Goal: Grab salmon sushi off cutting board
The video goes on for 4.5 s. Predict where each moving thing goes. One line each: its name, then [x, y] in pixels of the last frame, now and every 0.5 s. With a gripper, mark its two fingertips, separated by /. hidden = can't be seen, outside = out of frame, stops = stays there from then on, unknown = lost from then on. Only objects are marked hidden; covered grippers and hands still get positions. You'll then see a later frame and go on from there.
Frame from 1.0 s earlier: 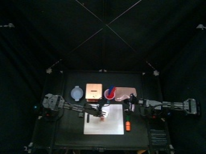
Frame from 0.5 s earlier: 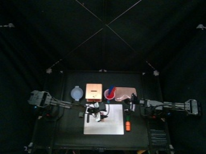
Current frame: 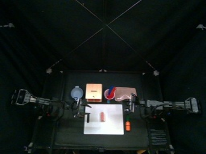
left gripper: [90, 113]/[92, 107] [88, 109]/[89, 103] [90, 108]/[90, 102] [97, 109]/[96, 104] [100, 113]/[101, 110] [100, 116]/[103, 114] [99, 117]/[104, 115] [100, 118]/[105, 117] [100, 118]/[104, 117] [100, 116]/[104, 115]
right gripper: [122, 104]/[122, 103] [118, 104]/[118, 104] [117, 105]/[117, 104] [117, 105]/[117, 104] [117, 105]/[117, 105] [118, 105]/[118, 105] [118, 105]/[118, 105] [119, 105]/[119, 105] stops

